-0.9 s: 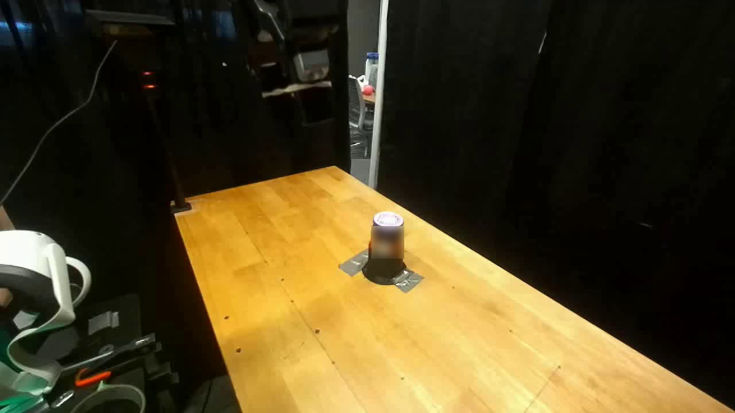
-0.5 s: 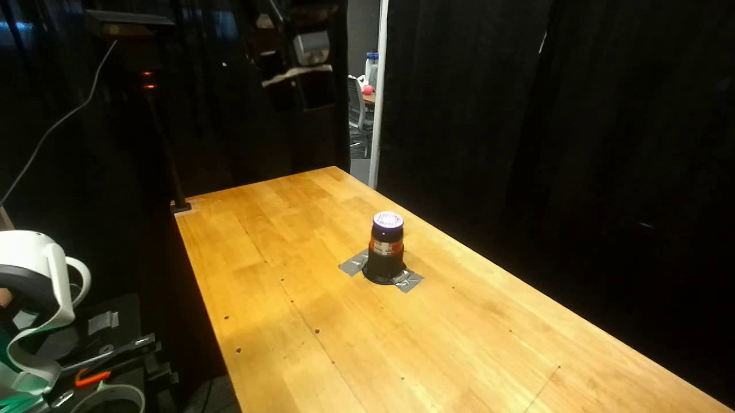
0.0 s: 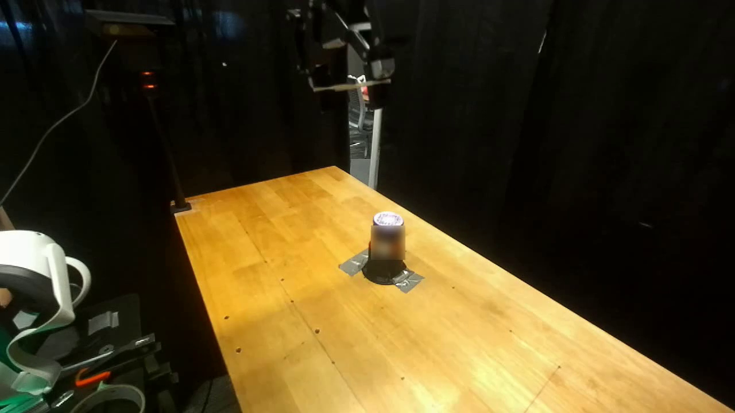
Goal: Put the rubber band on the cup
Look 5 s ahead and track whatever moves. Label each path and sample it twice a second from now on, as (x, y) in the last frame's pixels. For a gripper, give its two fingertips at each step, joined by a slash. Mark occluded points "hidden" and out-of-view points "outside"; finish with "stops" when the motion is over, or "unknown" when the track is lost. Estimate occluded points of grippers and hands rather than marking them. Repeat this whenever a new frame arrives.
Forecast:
rubber band: (351, 85) (390, 123) (413, 166) (418, 196) (413, 209) (406, 215) (399, 222) (392, 227) (385, 233) stops
gripper: (384, 109)/(334, 112) (417, 140)/(372, 131) (433, 186)/(396, 172) (434, 215)/(401, 199) (427, 230)/(396, 213) (422, 239)/(392, 221) (410, 241)/(381, 221) (399, 246)/(372, 222) (392, 256)/(365, 231) (397, 253)/(370, 231) (402, 248)/(373, 230)

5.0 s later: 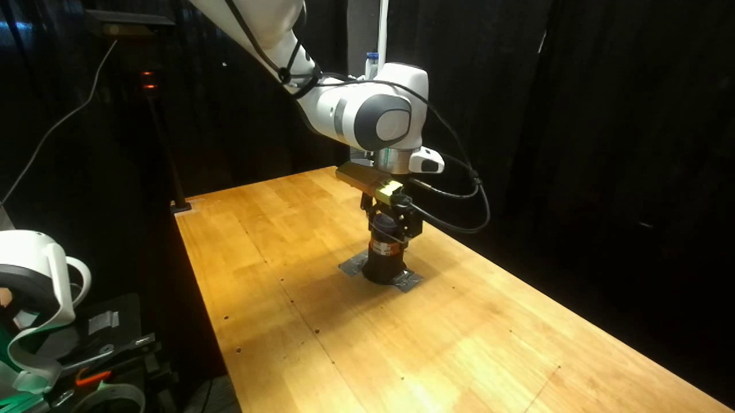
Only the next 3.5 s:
gripper: (402, 248)/(373, 230) (403, 250)/(373, 234) (398, 248)/(374, 235) (397, 257)/(368, 237) (396, 265)/(368, 243) (391, 260)/(378, 251) (385, 244)/(383, 244) (376, 232)/(374, 231)

